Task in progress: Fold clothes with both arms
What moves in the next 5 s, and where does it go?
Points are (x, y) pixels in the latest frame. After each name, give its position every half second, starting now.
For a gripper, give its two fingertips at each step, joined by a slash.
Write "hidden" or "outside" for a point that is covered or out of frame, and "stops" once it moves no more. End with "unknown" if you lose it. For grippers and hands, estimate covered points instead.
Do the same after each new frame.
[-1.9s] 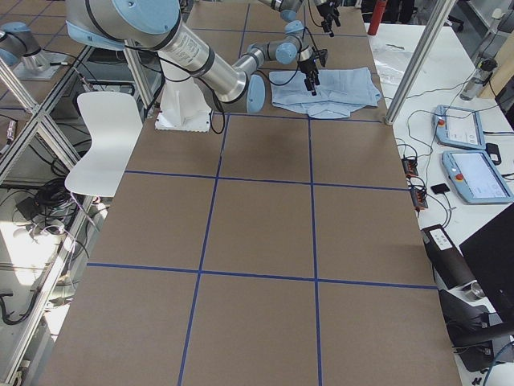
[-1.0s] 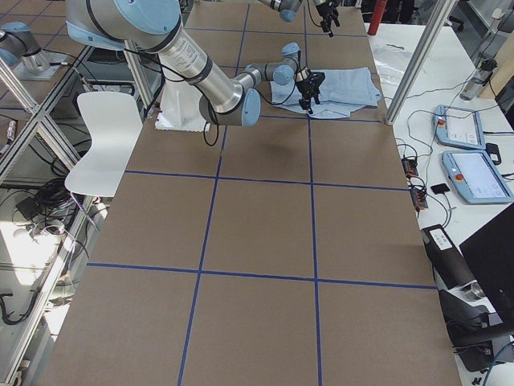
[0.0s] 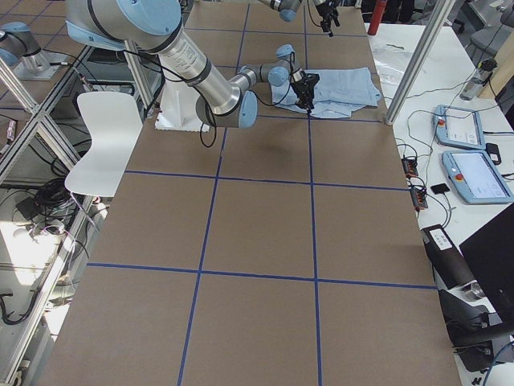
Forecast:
light blue shirt: (324, 92) (319, 101) (313, 110) (309, 118) stops
robot's right gripper: (313, 109)/(309, 113) (310, 111)/(310, 111) (299, 126)/(299, 126) (291, 136)/(291, 136) (298, 117)/(295, 124) (309, 104)/(306, 113) (310, 110)/(309, 117) (309, 116)/(309, 122) (307, 121)/(309, 125) (309, 128)/(313, 130) (310, 145)/(316, 148)

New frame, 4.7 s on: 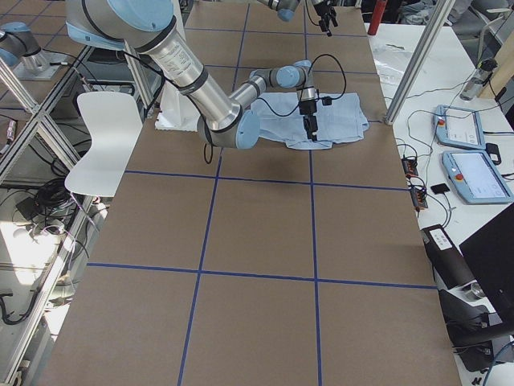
robot's left gripper: (336, 28)/(330, 37) (335, 29)/(329, 37) (314, 42)/(310, 46) (284, 60)/(282, 64) (262, 81)/(263, 87) (259, 89)/(260, 96) (256, 92)/(257, 98) (256, 94)/(256, 98) stops
robot's right gripper: (310, 139)/(314, 141) (310, 136)/(316, 141) (300, 115)/(303, 128) (290, 114)/(289, 132) (288, 115)/(287, 133) (287, 115)/(286, 133) (287, 115)/(286, 133) (287, 116)/(286, 133) (287, 116)/(286, 133) (284, 115)/(281, 132) (267, 108)/(258, 121)

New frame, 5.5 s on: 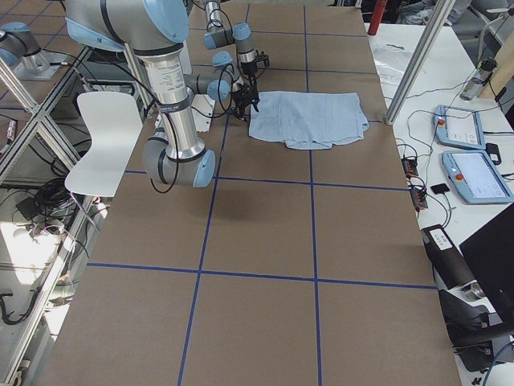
light blue shirt: (308, 120) (308, 120) (309, 120) (309, 120) (309, 120) (298, 118) (284, 115) (277, 114) (284, 116) (291, 118) (292, 119)
robot's left gripper: (256, 96)/(256, 96) (257, 96)/(257, 96) (257, 96)/(257, 96) (257, 96)/(257, 96) (257, 96)/(257, 96) (256, 93)/(256, 93) (248, 77)/(248, 77) (242, 64)/(242, 64) (267, 65)/(267, 65) (298, 73)/(298, 73) (312, 90)/(312, 90)
robot's right gripper: (257, 112)/(247, 121) (258, 114)/(248, 123) (259, 117)/(248, 125) (259, 119)/(249, 127) (257, 123)/(256, 124) (258, 118)/(257, 118) (243, 103)/(243, 103) (236, 89)/(236, 89) (263, 87)/(263, 87) (291, 97)/(291, 97) (307, 108)/(306, 108)

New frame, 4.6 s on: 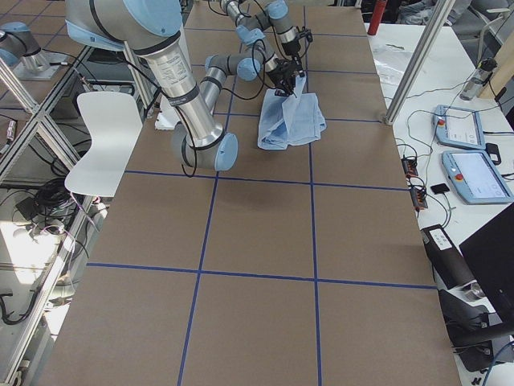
robot's left gripper: (302, 76)/(302, 76) (312, 90)/(312, 90) (315, 85)/(315, 91) (316, 69)/(313, 78) (316, 66)/(313, 74) (317, 64)/(314, 73) (317, 63)/(314, 71) (312, 57)/(309, 65) (295, 27)/(289, 36) outside/(289, 9) outside
robot's right gripper: (294, 99)/(294, 99) (308, 109)/(308, 109) (317, 102)/(313, 111) (315, 100)/(308, 113) (300, 110)/(295, 121) (302, 118)/(298, 127) (327, 118)/(324, 128) (336, 111)/(335, 121) (330, 111)/(330, 123) (316, 137)/(322, 152) (298, 175)/(307, 194)

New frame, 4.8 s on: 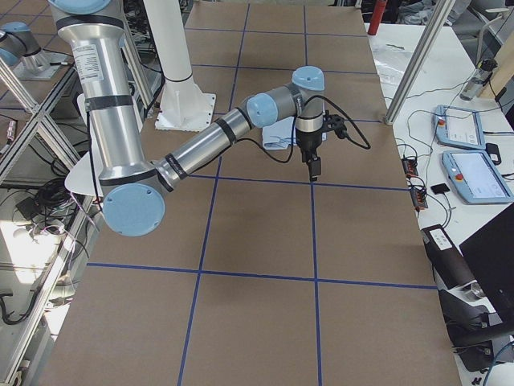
robot's right gripper: (305, 163)/(313, 181) (279, 197)/(285, 220) (261, 210)/(265, 235) (258, 215)/(261, 240) (257, 221)/(257, 246) (253, 225)/(253, 251) (250, 231)/(249, 258) (250, 232)/(249, 259) (250, 233)/(249, 259) (251, 237)/(252, 264) (250, 241)/(250, 268)

